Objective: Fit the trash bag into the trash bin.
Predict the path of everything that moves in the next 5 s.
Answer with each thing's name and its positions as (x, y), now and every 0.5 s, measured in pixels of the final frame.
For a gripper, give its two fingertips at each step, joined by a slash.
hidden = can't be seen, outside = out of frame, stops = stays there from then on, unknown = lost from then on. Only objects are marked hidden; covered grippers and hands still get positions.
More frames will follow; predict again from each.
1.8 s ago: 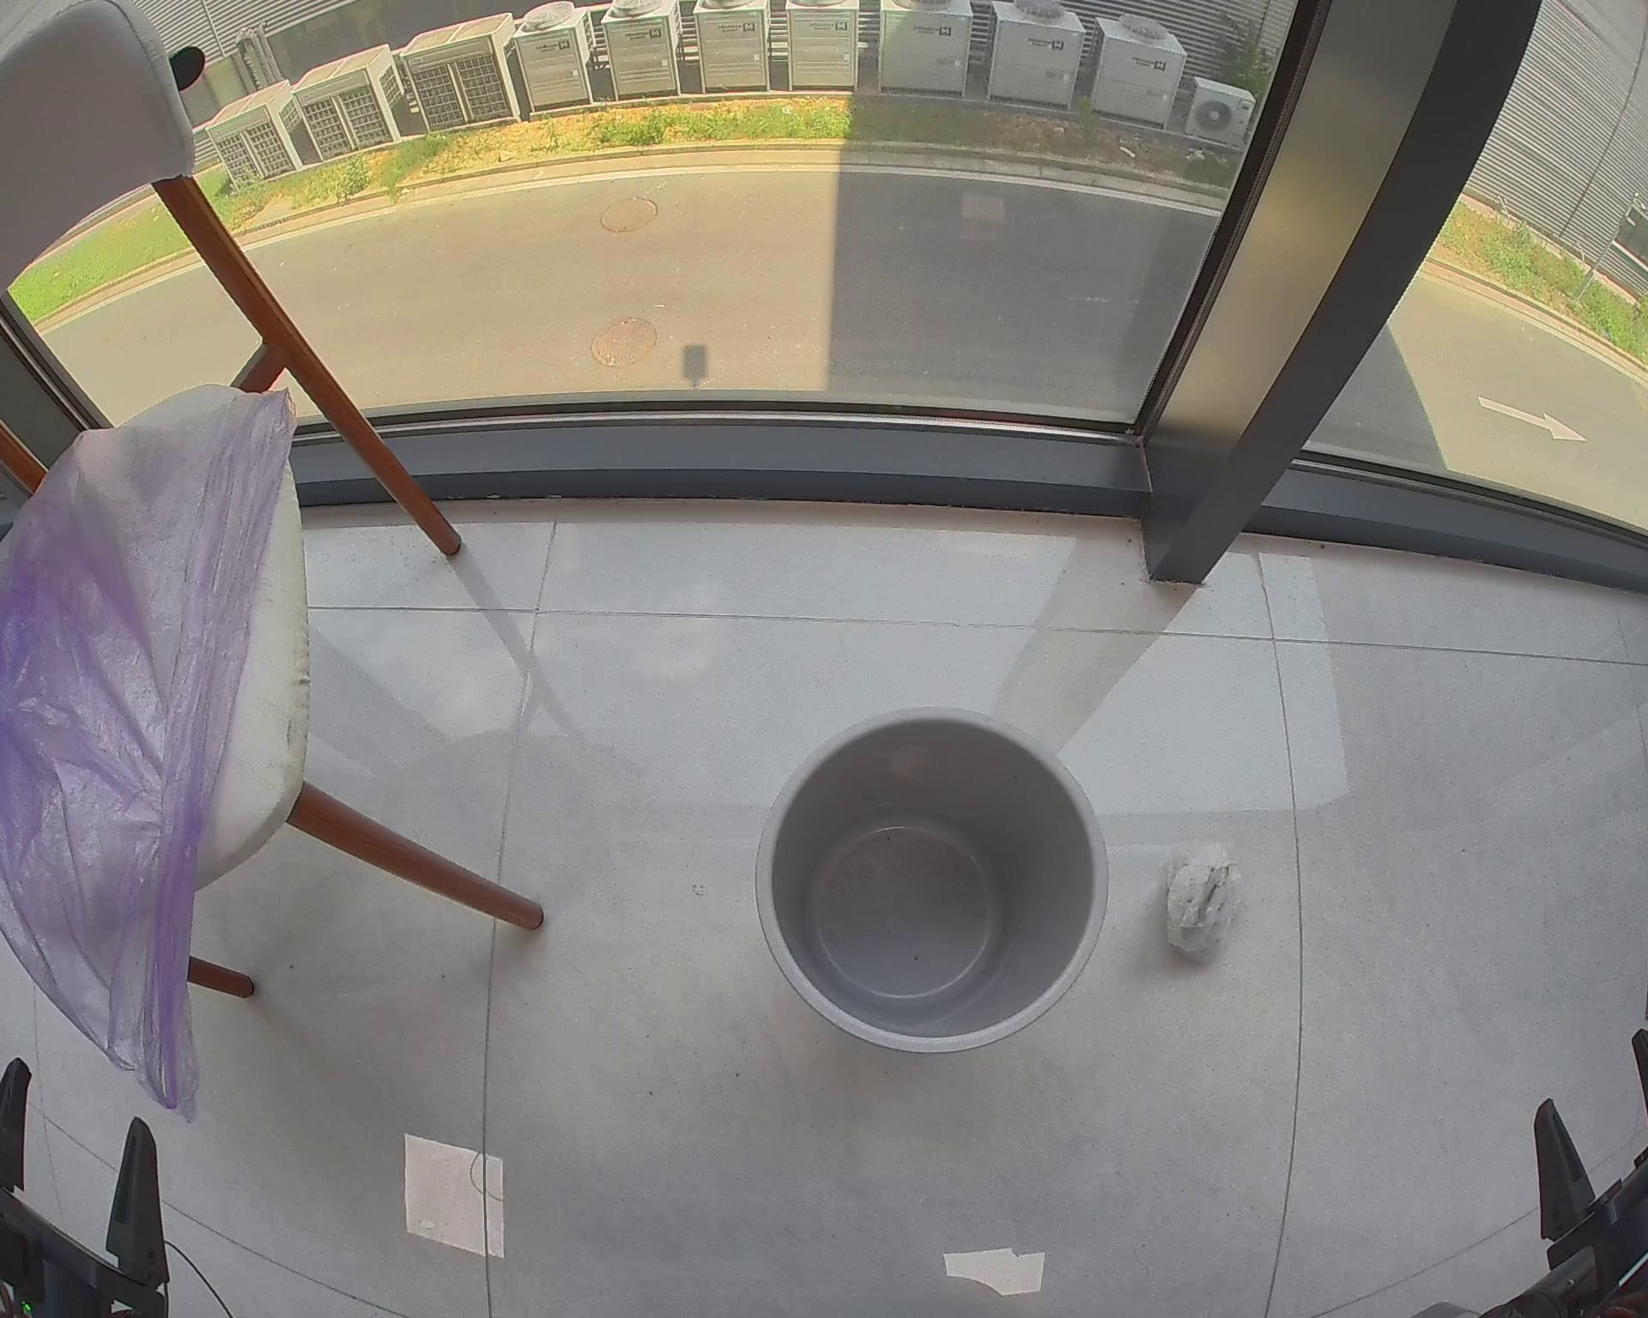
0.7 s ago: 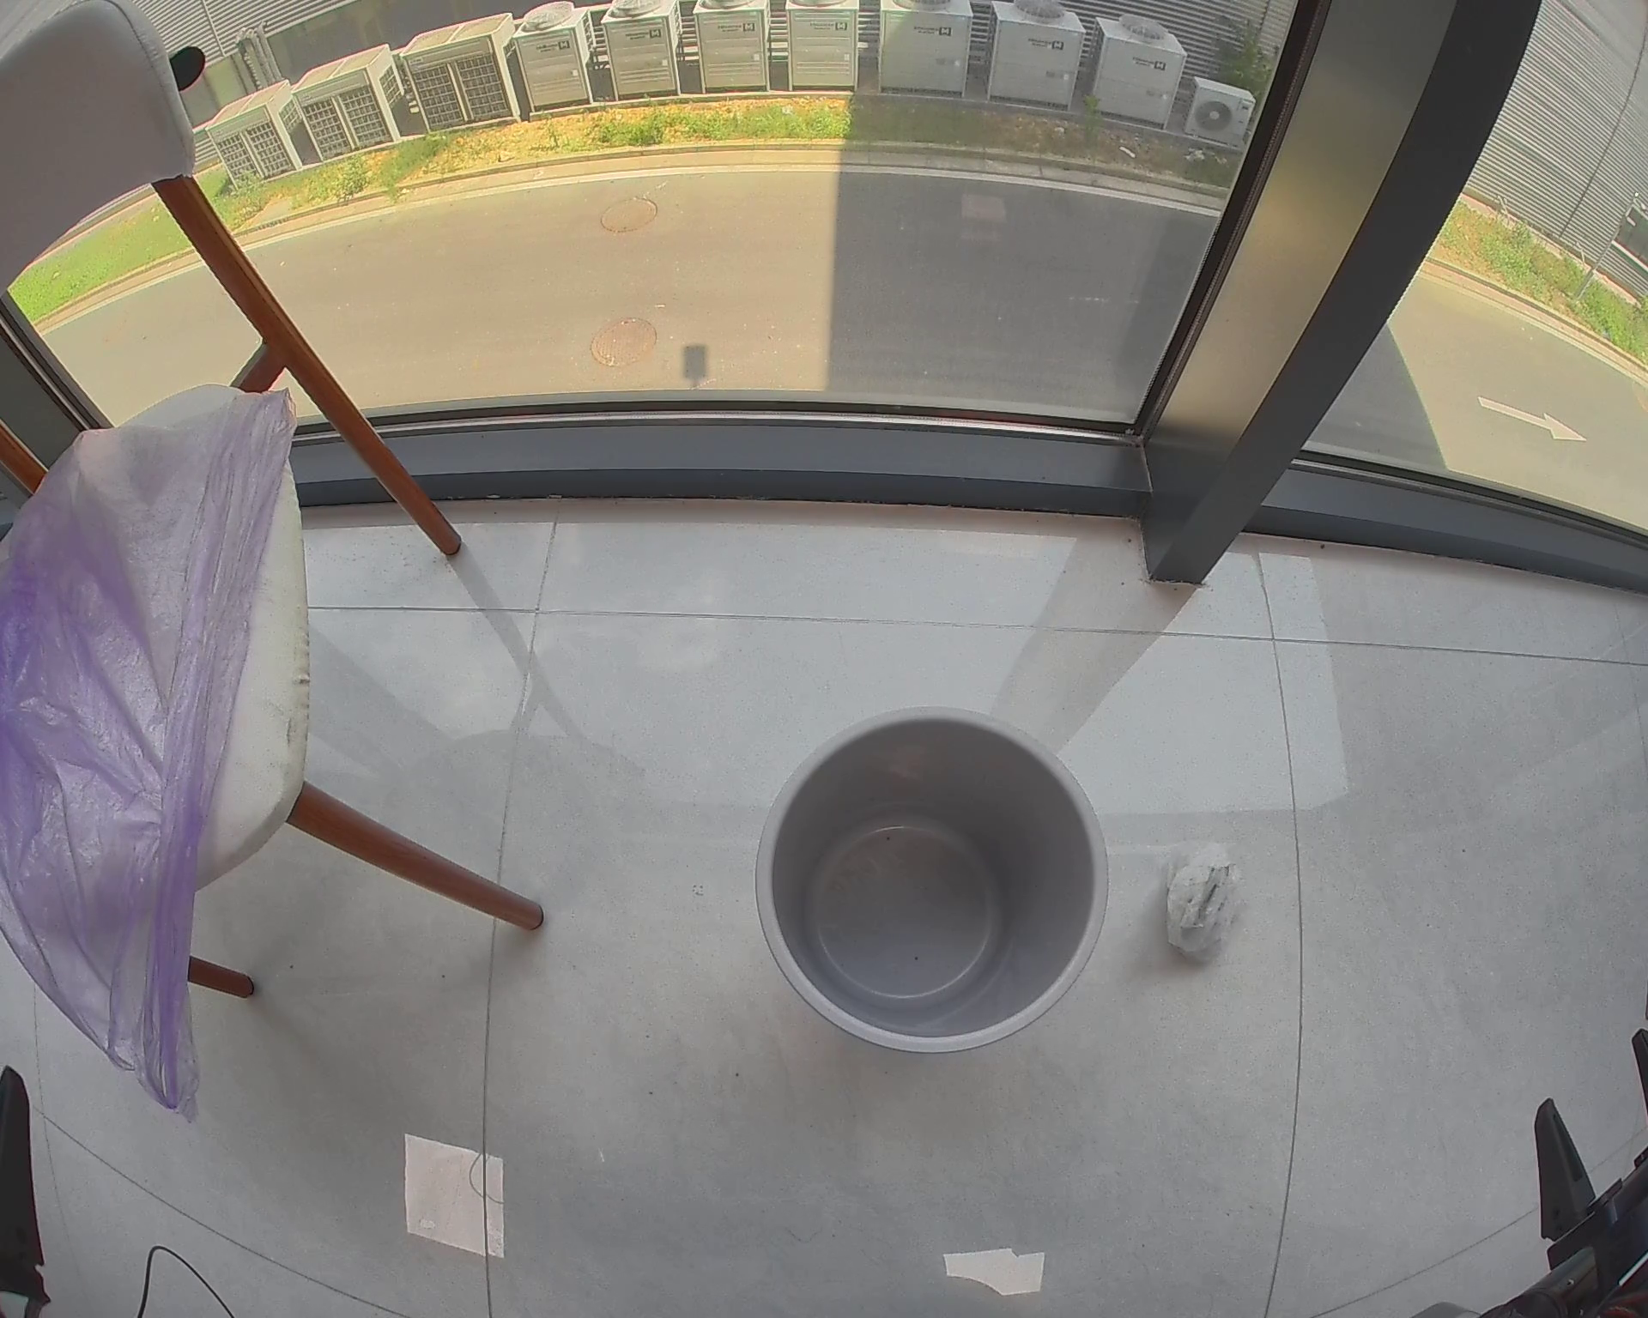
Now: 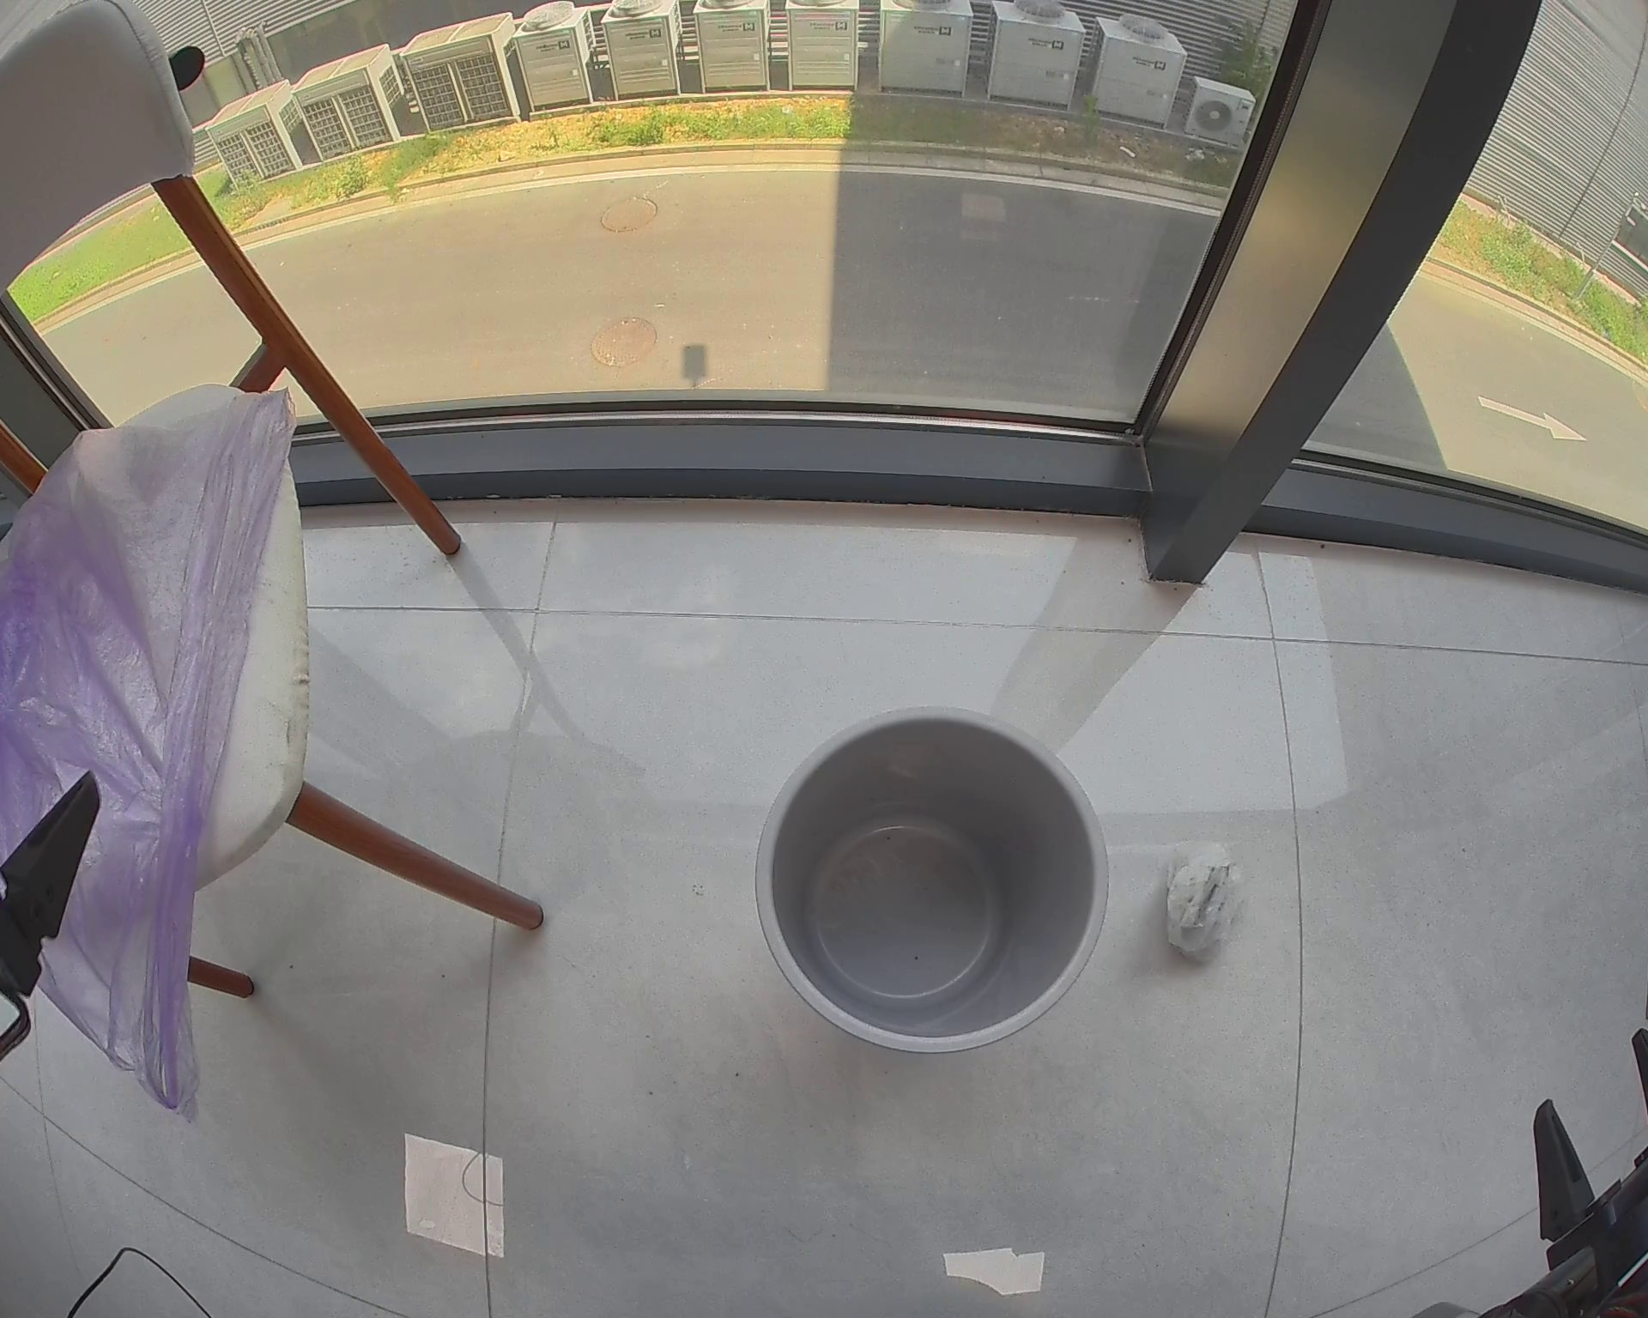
purple plastic trash bag: (118, 700) (118, 700) (121, 700) (132, 700) (143, 700) (177, 681) (277, 623) (505, 547) (712, 598) (805, 729) (844, 805)
robot's left gripper: outside/(88, 791) (103, 685)/(222, 696) (147, 669)/(266, 676) (215, 680)/(240, 681) (172, 616)/(180, 616) (205, 565)/(210, 566) (285, 451)/(289, 453) (576, 442)/(581, 448) (747, 512)/(754, 518) (788, 622)/(795, 628) (852, 700)/(859, 706)

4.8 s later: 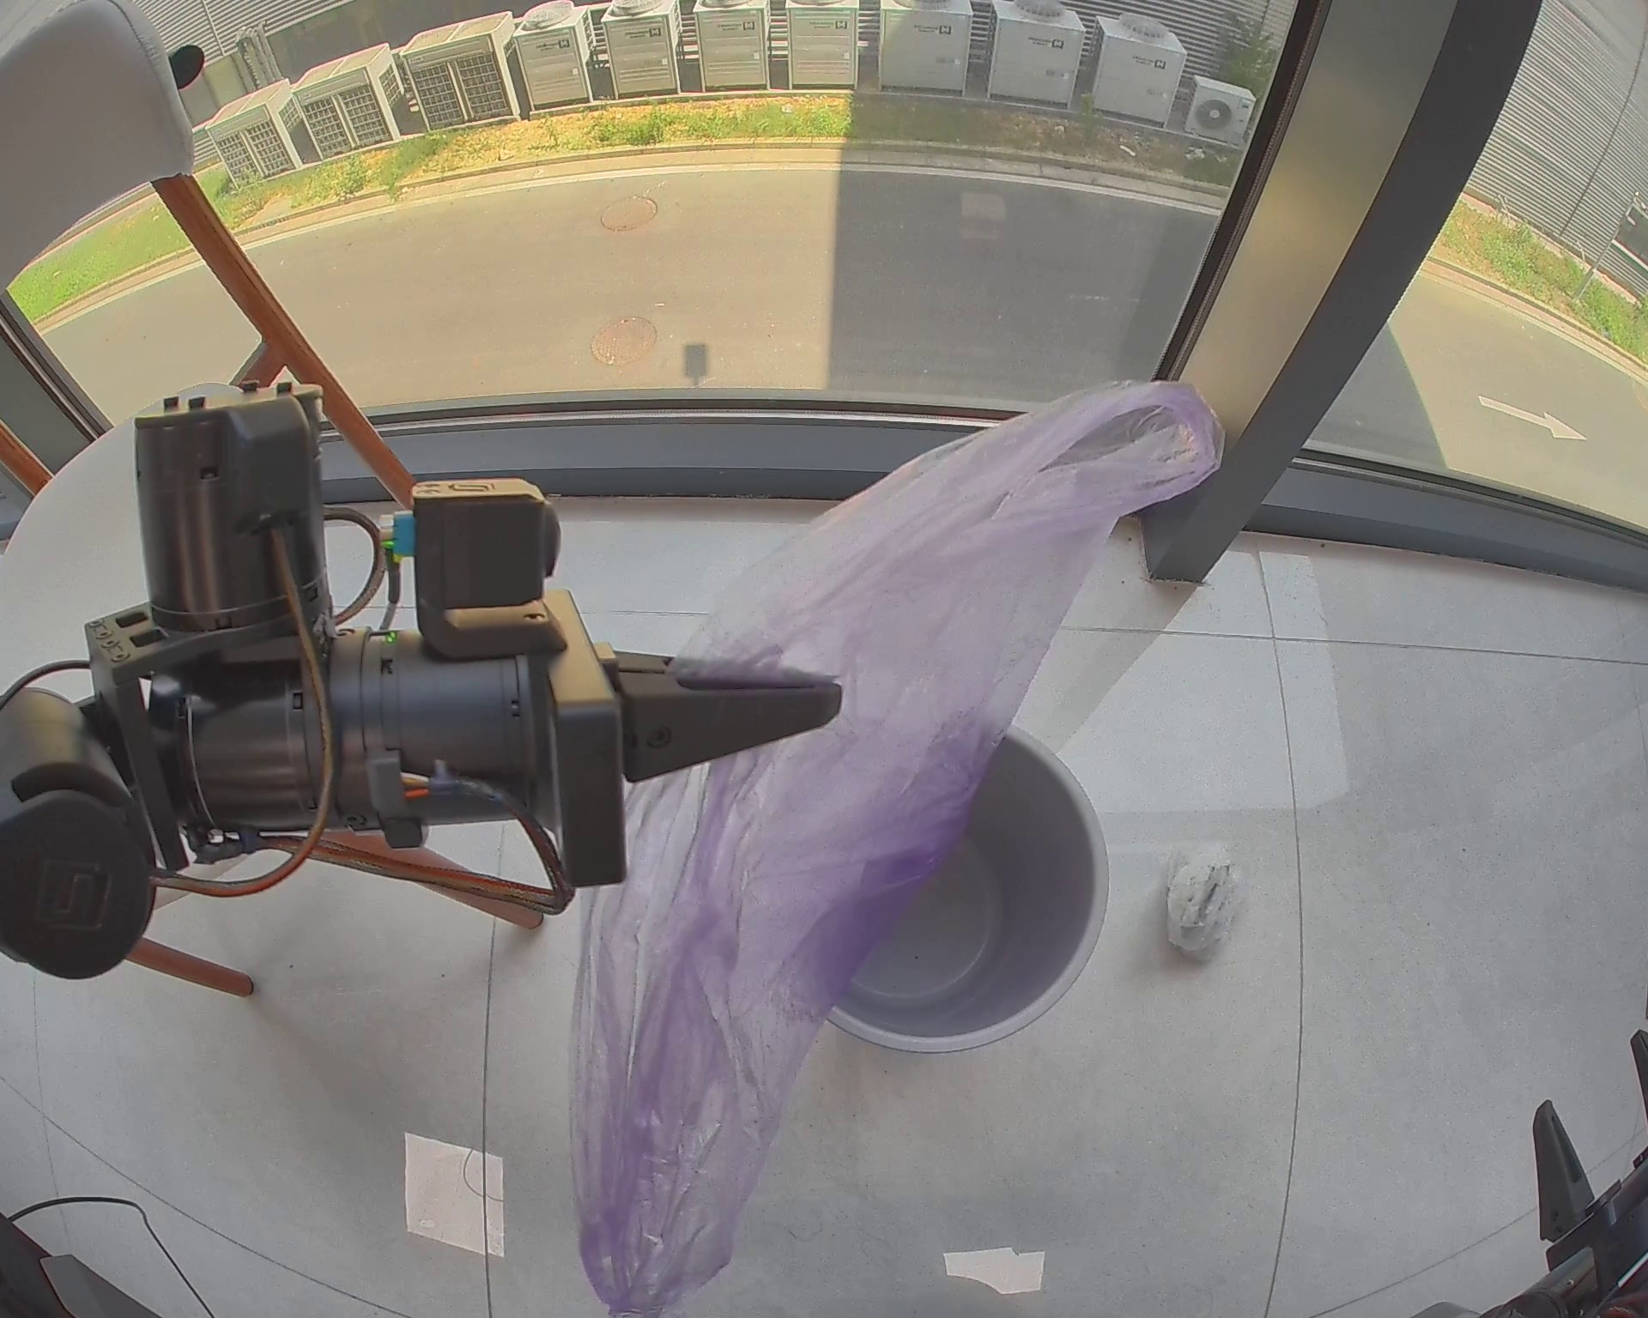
purple plastic trash bag: (824, 793) (868, 818) (911, 843) (903, 854) (892, 861) (879, 854) (872, 860) (870, 862) (870, 862) (884, 858) (903, 852)
robot's left gripper: (823, 689)/(830, 695) (908, 708)/(914, 713) (942, 738)/(950, 743) (929, 741)/(938, 746) (887, 793)/(896, 799) (868, 798)/(876, 805) (863, 801)/(871, 809) (863, 813)/(871, 821) (861, 810)/(869, 818) (842, 804)/(850, 811) (878, 739)/(886, 745)
robot's right gripper: (1549, 1103)/(1637, 1041) (1549, 1103)/(1637, 1041) (1545, 1107)/(1635, 1041) (1612, 998)/outside (1449, 871)/(1528, 846) (1297, 829)/(1387, 812) (1227, 776)/(1231, 776) (1099, 716)/(1104, 716) (1048, 620)/(1052, 621) (992, 710)/(995, 711) (1016, 855)/(1020, 854)

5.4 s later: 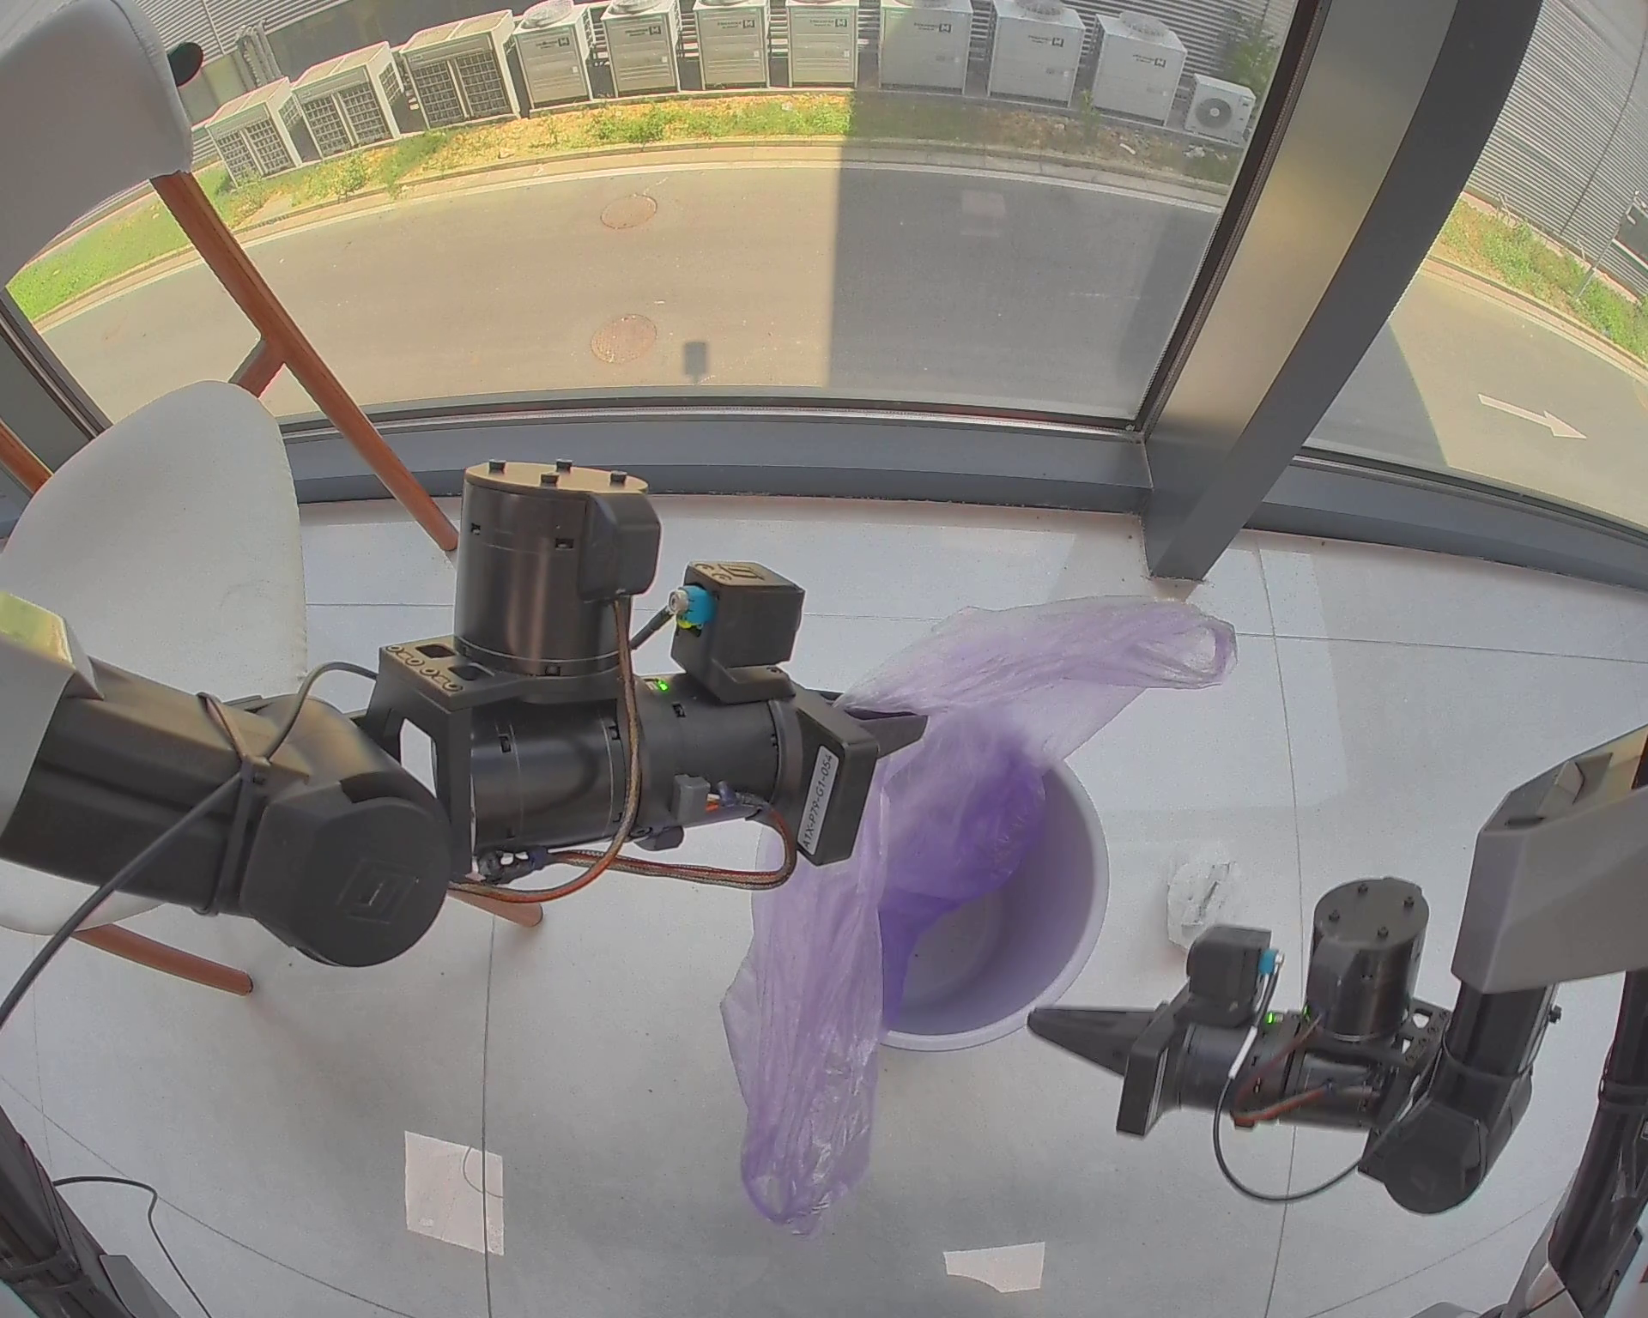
purple plastic trash bag: (919, 847) (921, 824) (918, 809) (960, 828) (975, 892) (959, 908) (950, 903) (943, 896) (936, 894) stops
robot's left gripper: (911, 719)/(918, 724) (916, 682)/(924, 687) (916, 660)/(925, 663) (934, 713)/(943, 717) (905, 794)/(913, 799) (881, 864)/(890, 869) (873, 868)/(881, 873) (862, 865)/(871, 871) (831, 849)/(839, 854) (820, 852)/(829, 857) (816, 862)/(824, 867)
robot's right gripper: (1039, 1006)/(1042, 1004) (875, 1105)/(879, 1101) (760, 1042)/(765, 1038) (910, 940)/(915, 938) (985, 1155)/(990, 1152) (1013, 1147)/(1017, 1142) (1138, 807)/(1142, 806) (1073, 1035)/(1076, 1032) (1105, 1212)/(1106, 1207) (1115, 866)/(1131, 857) (1016, 842)/(1108, 811)

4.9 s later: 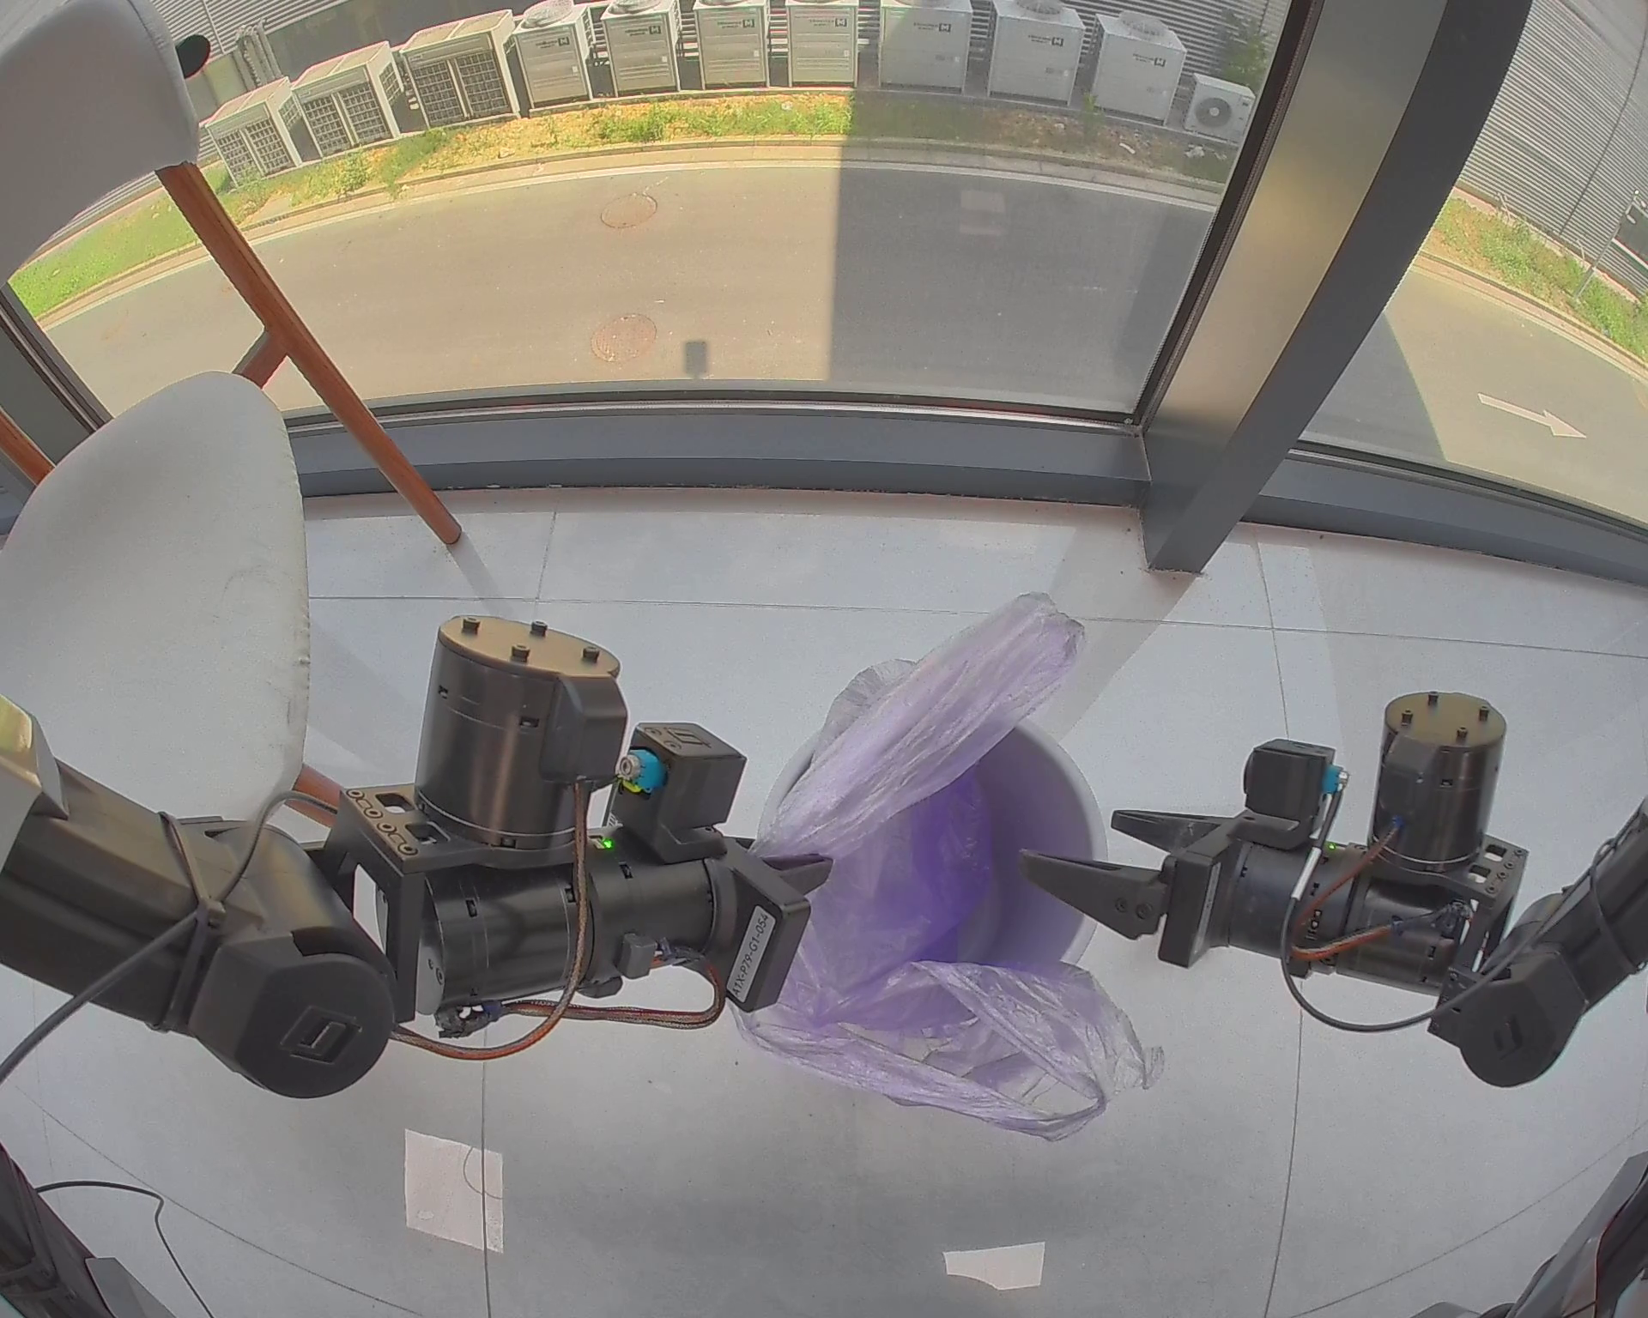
purple plastic trash bag: (924, 896) (929, 898) (934, 901) (940, 900) (949, 898) (968, 894) (987, 890) (998, 887) (992, 881) (964, 858) (942, 836)
robot's left gripper: (816, 862)/(824, 868) (815, 866)/(823, 872) (825, 868)/(833, 874) (851, 895)/(858, 902) (873, 861)/(880, 868) (802, 818)/(933, 919) (770, 882)/(896, 990) (805, 924)/(930, 1041) (818, 905)/(933, 999) (826, 900)/(834, 905) (794, 841)/(802, 846)
robot's right gripper: (1030, 859)/(1120, 821) (964, 741)/(1058, 750) (953, 685)/(1045, 710) (975, 700)/(979, 701) (1018, 638)/(1022, 638) (1082, 593)/(1086, 594) (1092, 589)/(1096, 589) (1085, 591)/(1089, 592) (1084, 590)/(1088, 591) (1093, 596)/(1097, 597) (1172, 606)/(1174, 606)

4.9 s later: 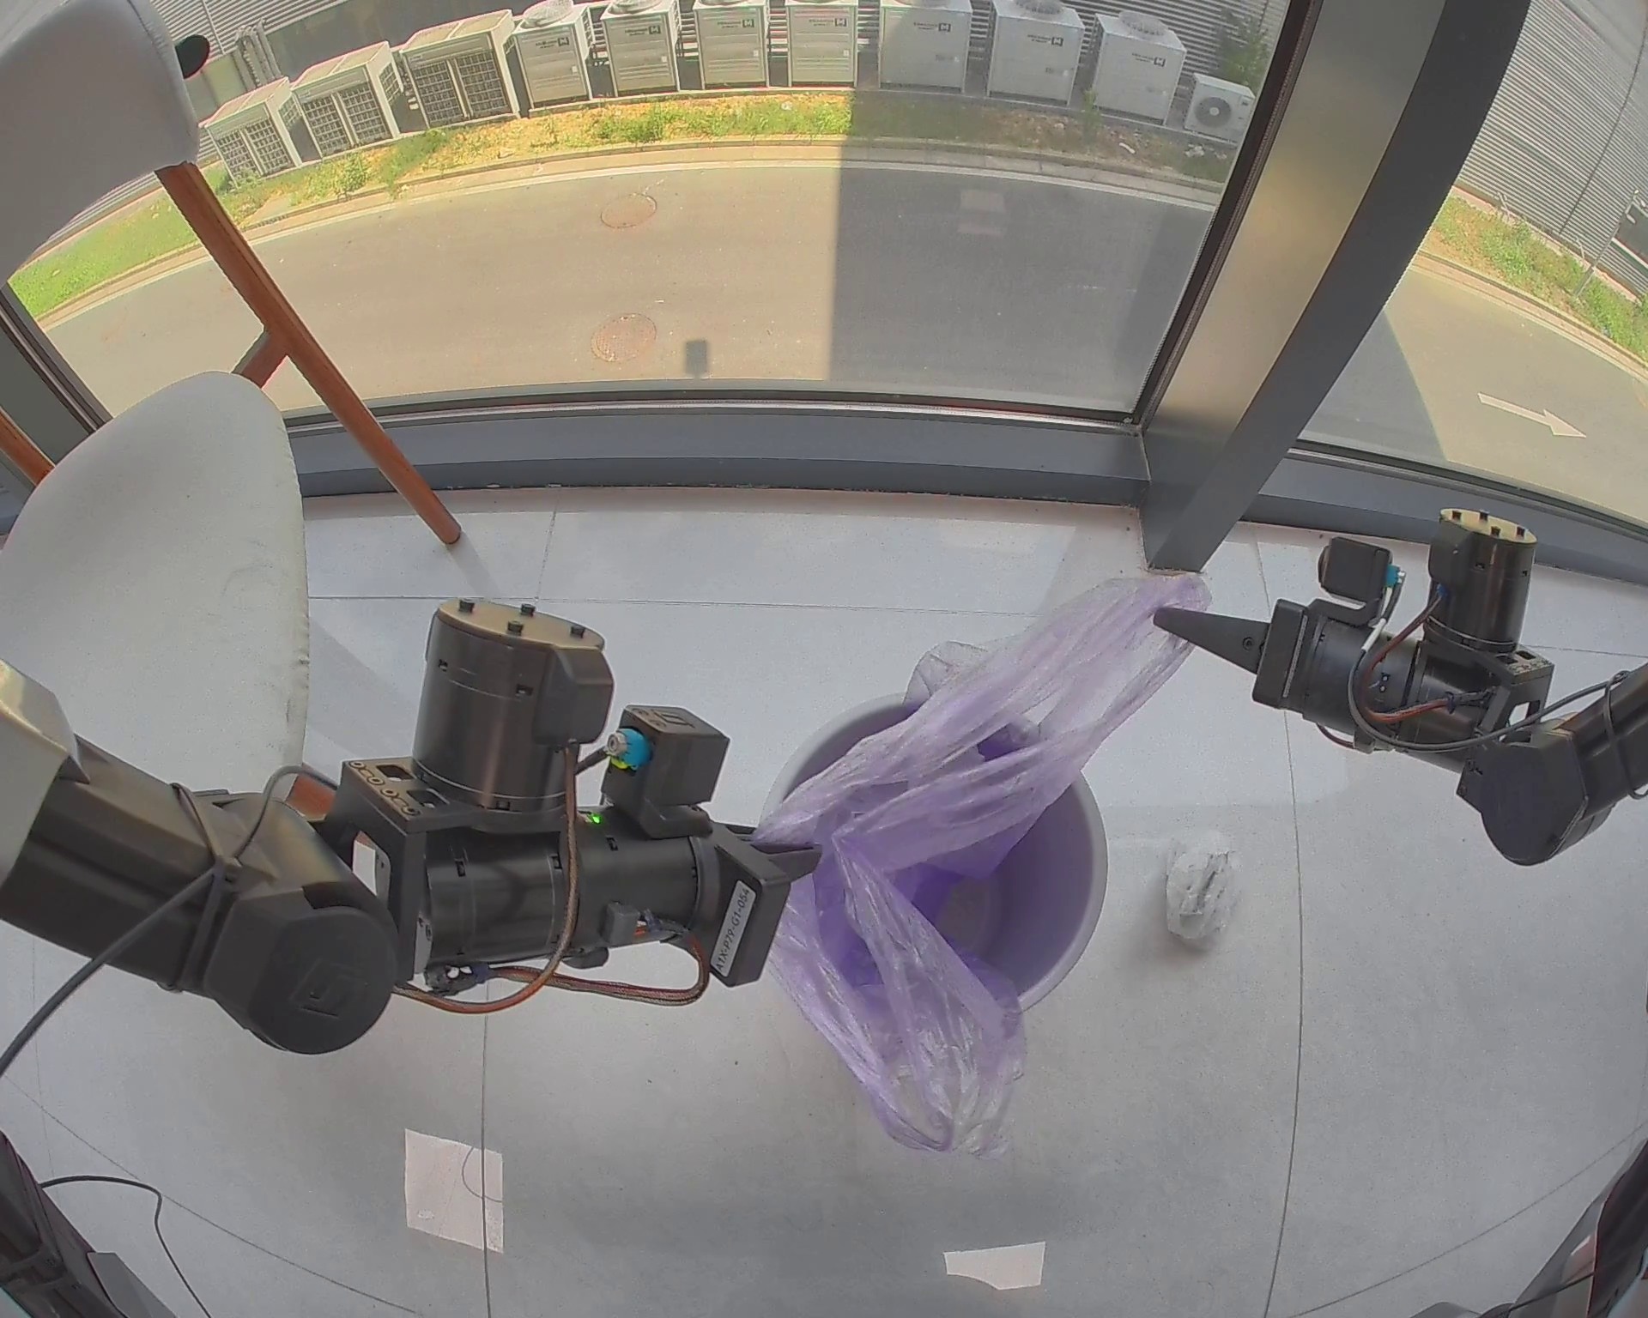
purple plastic trash bag: (948, 839) (919, 824) (911, 805) (906, 786) (915, 765) (906, 754) (909, 765) (922, 772) (927, 780) (937, 788) (933, 793)
robot's left gripper: (808, 853)/(816, 858) (733, 831)/(740, 836) (712, 814)/(719, 819) (712, 741)/(719, 743) (723, 740)/(730, 741) (728, 718)/(735, 718) (734, 753)/(741, 754) (749, 756)/(756, 757) (767, 764)/(775, 765) (790, 764)/(797, 765) (786, 762)/(794, 763)
robot's right gripper: (1157, 616)/(1159, 617) (1218, 603)/(1220, 603) (1206, 644)/(1209, 644) (1182, 655)/(1183, 656) (1164, 660)/(1167, 662) (1131, 649)/(1134, 651) (1107, 642)/(1165, 681) (1110, 597)/(1159, 662) (925, 670)/(1026, 715) (882, 695)/(1004, 735) (998, 747)/(1003, 747)

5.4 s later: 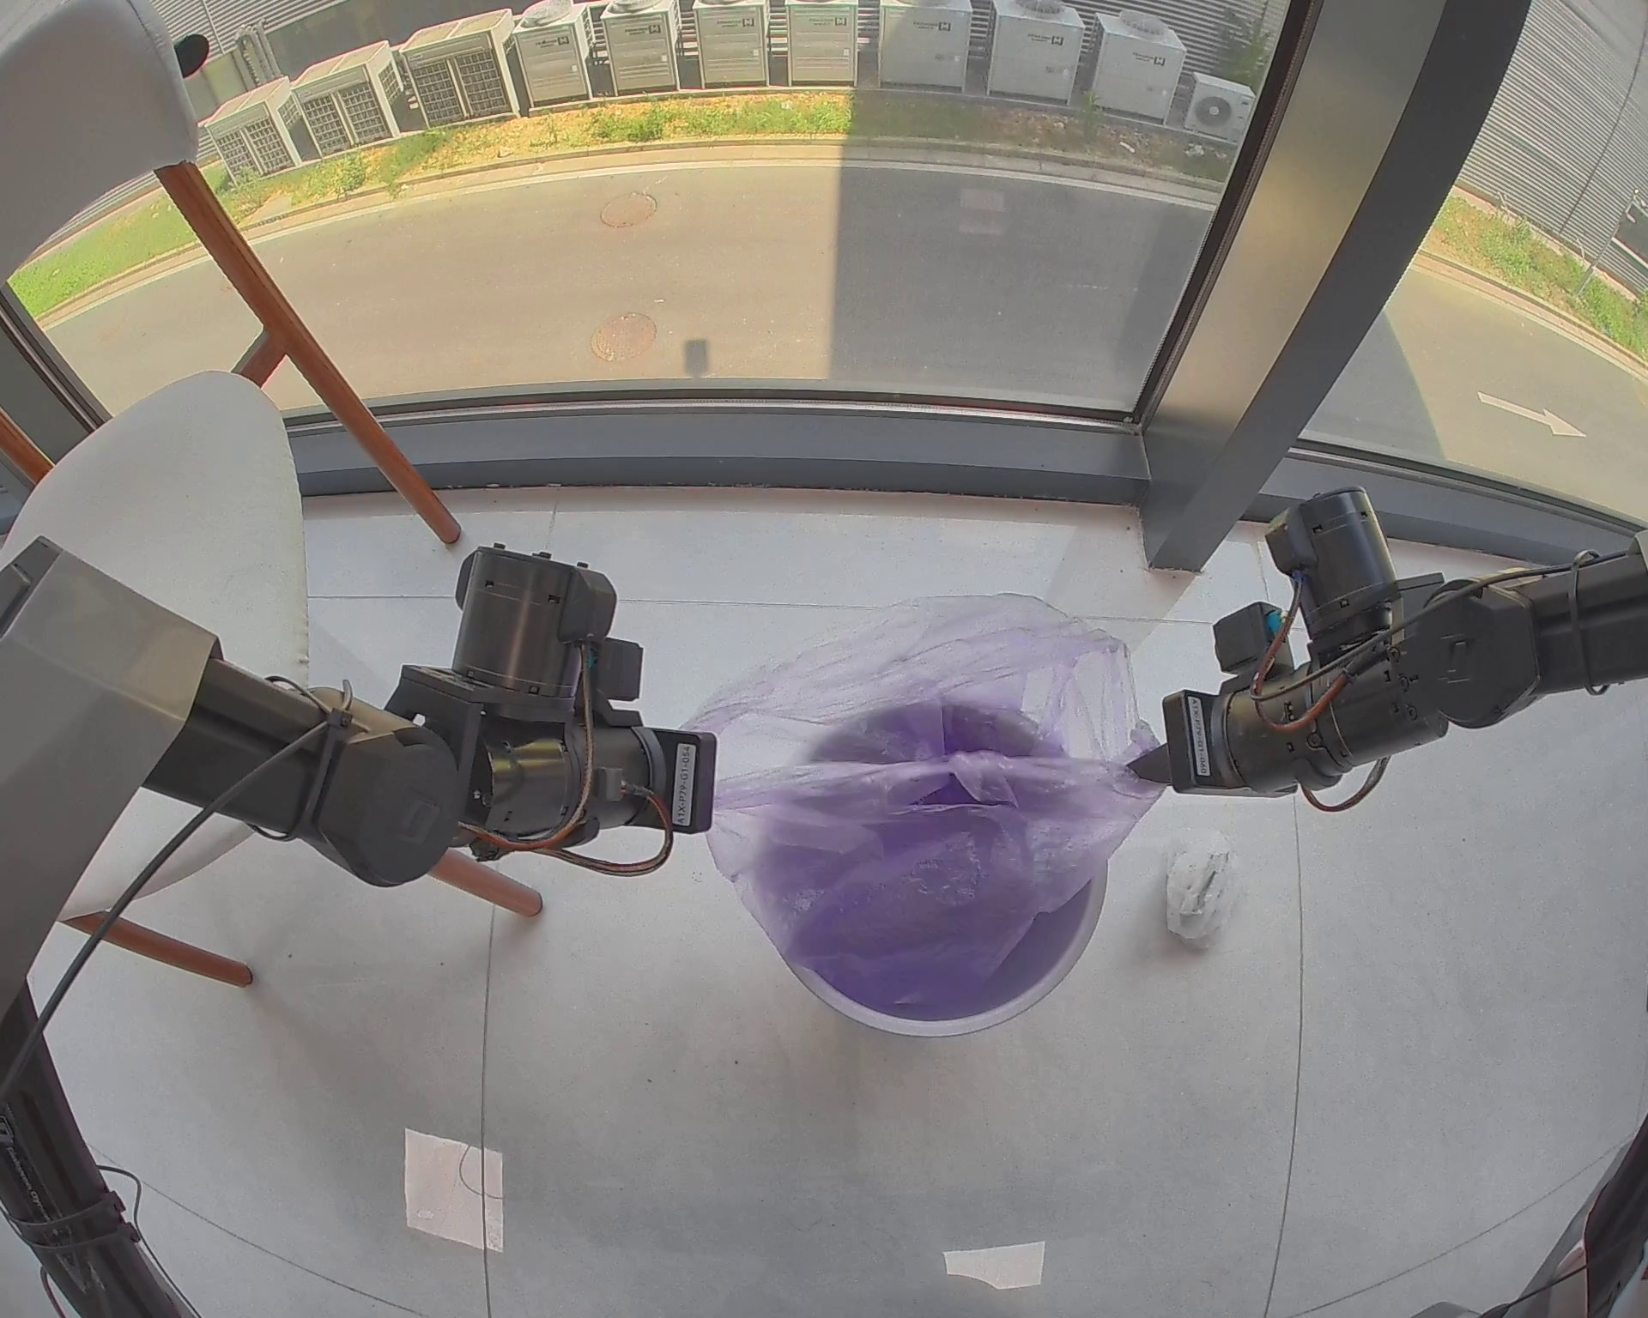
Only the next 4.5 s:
purple plastic trash bag: (930, 798) (940, 819) (960, 849) (962, 892) (950, 916) (928, 928) (906, 940) (903, 931) (906, 917) (927, 910)
robot's left gripper: (699, 770)/(707, 771) (652, 780)/(659, 780) (683, 897)/(691, 899) (664, 967)/(671, 969) (649, 983)/(656, 986) (634, 1003)/(641, 1006) (626, 1023)/(633, 1025) (615, 990)/(622, 993) (644, 909)/(651, 911) (665, 877)/(672, 879)
robot's right gripper: (1125, 776)/(1130, 777) (1182, 768)/(1186, 769) (1164, 929)/(1169, 929) (1174, 1025)/(1178, 1024) (1154, 1018)/(1158, 1017) (1155, 1042)/(1159, 1041) (1148, 1026)/(1152, 1025) (1150, 970)/(1155, 969) (1147, 912)/(1153, 911) (1114, 881)/(1202, 853)

